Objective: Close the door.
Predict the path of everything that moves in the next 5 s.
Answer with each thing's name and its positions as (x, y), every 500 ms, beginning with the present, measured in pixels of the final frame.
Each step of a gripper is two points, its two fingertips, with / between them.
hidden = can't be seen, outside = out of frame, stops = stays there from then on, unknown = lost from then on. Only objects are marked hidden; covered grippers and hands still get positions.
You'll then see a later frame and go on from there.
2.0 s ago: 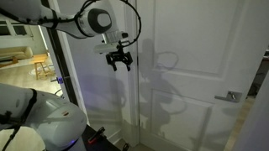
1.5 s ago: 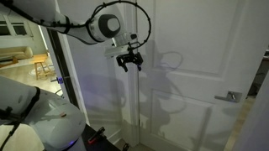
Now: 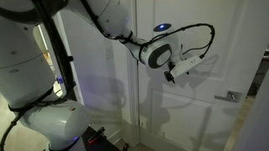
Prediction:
gripper: (188, 74)/(175, 82) (195, 72)/(184, 83) (205, 79)/(197, 92) (210, 90)/(205, 104) (219, 86)/(216, 99) (221, 84)/(218, 97) (221, 84)/(218, 97) (218, 86)/(215, 99) (216, 90)/(215, 103) (217, 92)/(217, 106) (219, 94)/(220, 104)

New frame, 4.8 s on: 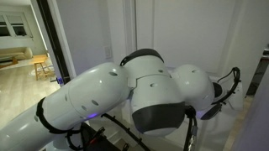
gripper: (219, 94)/(219, 107) (220, 96)/(220, 101) (220, 96)/(220, 99) (221, 96)/(221, 99) (224, 98)/(223, 101) (225, 94)/(224, 97) (220, 90)/(217, 95) (222, 81)/(214, 92) (220, 82)/(212, 95) (220, 84)/(213, 97) (209, 81)/(202, 91)

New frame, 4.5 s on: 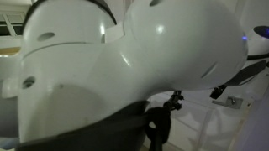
gripper: (220, 84)/(213, 97) (207, 81)/(200, 91) (194, 82)/(189, 88) (209, 92)/(206, 97) (217, 96)/(213, 104) (213, 95)/(210, 104) (209, 90)/(207, 101) (210, 93)/(211, 105) (213, 98)/(215, 110) (213, 103)/(215, 110) (215, 107)/(215, 108)

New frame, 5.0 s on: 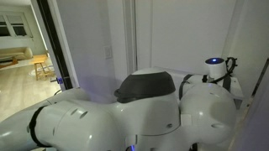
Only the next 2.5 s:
gripper: (215, 107)/(215, 108) (214, 110)/(213, 111) (208, 111)/(208, 112) (206, 109)/(206, 109) (204, 91)/(200, 97) (201, 78)/(194, 87)

